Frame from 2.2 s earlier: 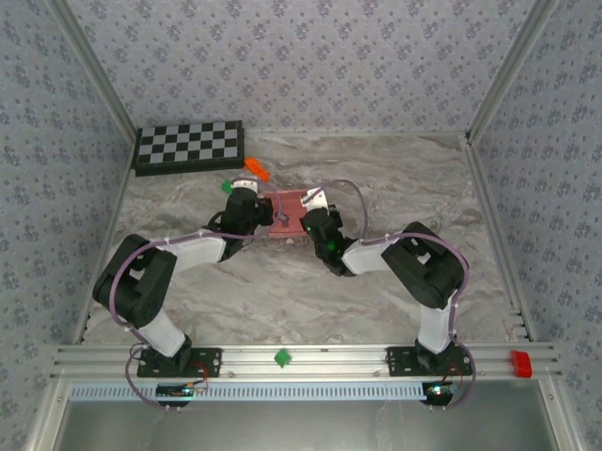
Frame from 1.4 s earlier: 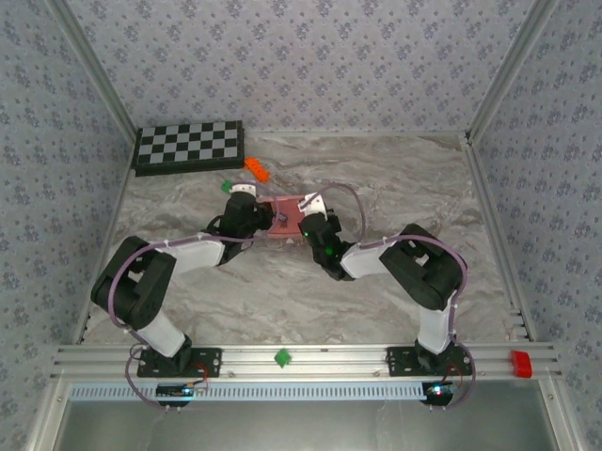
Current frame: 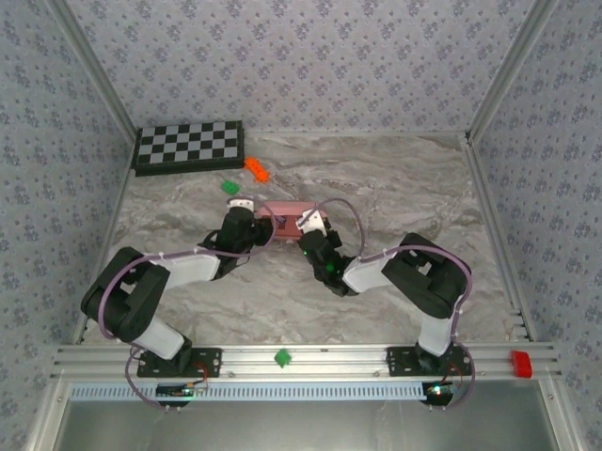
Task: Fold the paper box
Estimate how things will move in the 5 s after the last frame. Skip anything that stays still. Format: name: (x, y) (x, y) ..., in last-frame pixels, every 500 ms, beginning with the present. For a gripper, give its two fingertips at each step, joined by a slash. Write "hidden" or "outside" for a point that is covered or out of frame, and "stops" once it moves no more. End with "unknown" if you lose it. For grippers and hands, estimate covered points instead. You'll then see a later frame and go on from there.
pink paper box: (289, 221) (289, 221) (289, 221) (289, 221) (289, 221) (289, 221) (289, 222) (290, 224) (294, 228) (297, 231) (298, 231)
robot's left gripper: (260, 222)/(267, 221) (251, 225)/(260, 224) (219, 224)/(233, 222) (226, 196)/(243, 193) (248, 197)/(261, 193) (256, 209)/(267, 205) (259, 221)/(268, 218) (264, 225)/(270, 222) (267, 238)/(274, 235) (276, 247)/(285, 243) (255, 232)/(274, 228)
robot's right gripper: (313, 222)/(321, 219) (315, 232)/(328, 228) (343, 232)/(357, 230) (342, 198)/(356, 197) (314, 199)/(326, 198) (312, 210)/(323, 210) (313, 219)/(323, 219) (312, 221)/(320, 221) (312, 220)/(320, 218) (311, 215)/(322, 212) (328, 202)/(343, 200)

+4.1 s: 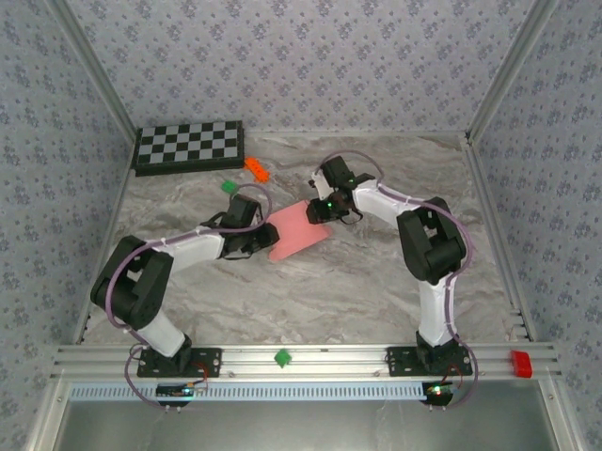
pink paper box: (294, 229) (298, 231) (298, 231) (298, 231) (299, 232) (304, 236) (308, 240) (309, 240) (308, 240) (308, 233) (308, 228)
robot's left gripper: (269, 240)/(275, 237) (274, 248)/(285, 244) (248, 225)/(268, 222) (254, 208)/(274, 209) (273, 215)/(287, 215) (281, 230)/(292, 228) (280, 231)/(292, 228) (284, 229)/(291, 227) (283, 231)/(290, 229) (288, 229)/(294, 226) (292, 226)/(298, 223)
robot's right gripper: (312, 219)/(319, 217) (311, 215)/(323, 211) (336, 203)/(352, 202) (357, 239)/(373, 240) (357, 252)/(373, 255) (345, 248)/(359, 252) (333, 248)/(346, 253) (316, 243)/(328, 248) (313, 243)/(324, 247) (312, 235)/(324, 238) (309, 228)/(320, 230)

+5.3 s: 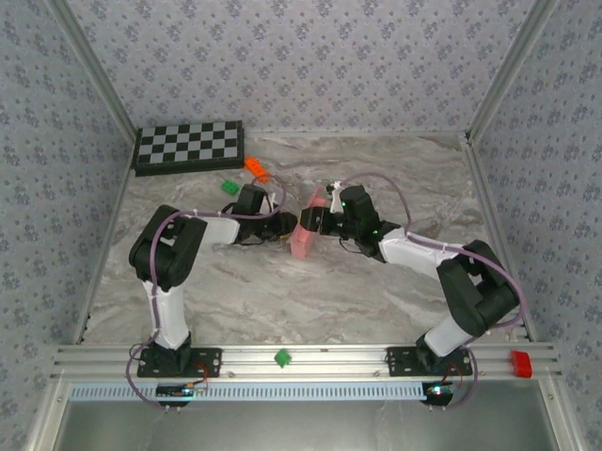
pink paper box: (308, 225) (307, 223) (307, 224) (306, 224) (302, 225) (300, 225) (299, 225) (298, 225) (299, 227) (305, 232) (311, 241)
robot's left gripper: (293, 230)/(299, 227) (287, 230)/(294, 226) (281, 224)/(290, 220) (274, 220)/(287, 216) (275, 210)/(295, 211) (283, 201)/(306, 209) (292, 211)/(309, 221) (295, 214)/(306, 222) (296, 214)/(305, 224) (305, 221)/(310, 232) (313, 232)/(313, 246)
robot's right gripper: (301, 217)/(313, 219) (298, 212)/(310, 214) (315, 211)/(328, 212) (330, 232)/(341, 233) (308, 247)/(318, 248) (316, 248)/(327, 250) (352, 245)/(364, 248) (357, 247)/(369, 251) (359, 248)/(371, 251) (361, 248)/(373, 251) (364, 249)/(376, 252)

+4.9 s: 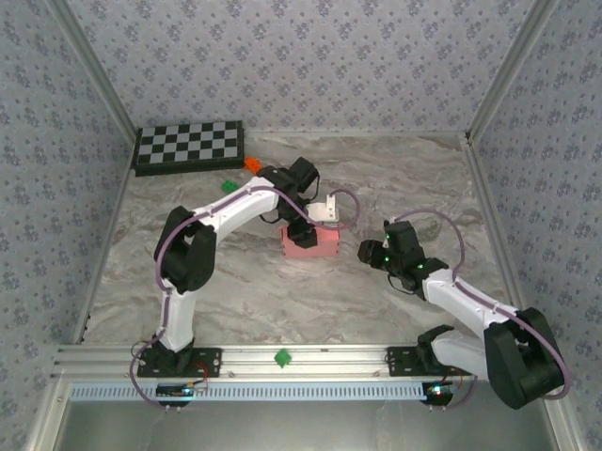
robot's left gripper: (312, 231)/(313, 244) (316, 224)/(316, 247) (310, 204)/(314, 234) (261, 183)/(284, 202) (246, 215)/(269, 221) (262, 224)/(279, 227) (268, 230)/(281, 233) (272, 231)/(283, 233) (275, 234)/(285, 236) stops
robot's right gripper: (363, 249)/(376, 252) (366, 249)/(378, 253) (369, 248)/(383, 251) (362, 228)/(376, 228) (346, 226)/(360, 225) (341, 230)/(354, 229) (339, 230)/(350, 228) (339, 230)/(350, 229) (340, 233)/(349, 232) stops

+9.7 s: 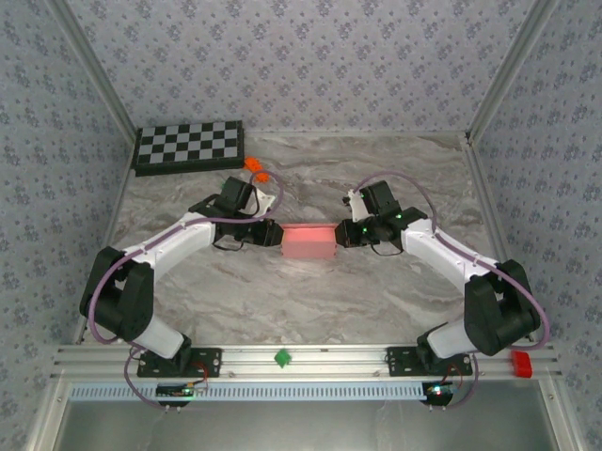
robot's left gripper: (279, 238)/(282, 239) (278, 236)/(284, 237) (275, 230)/(285, 232) (276, 226)/(281, 227) (278, 230)/(280, 231) (278, 234)/(280, 235) (277, 235)/(280, 236) (274, 228)/(282, 230) (274, 217)/(285, 218) (275, 223)/(286, 223) (274, 230)/(284, 230)
robot's right gripper: (337, 237)/(339, 237) (337, 238)/(340, 238) (337, 238)/(340, 238) (337, 238)/(340, 238) (337, 238)/(340, 237) (337, 237)/(340, 237) (334, 236)/(343, 235) (334, 227)/(344, 227) (335, 224)/(345, 225) (335, 225)/(345, 226) (335, 230)/(345, 231)

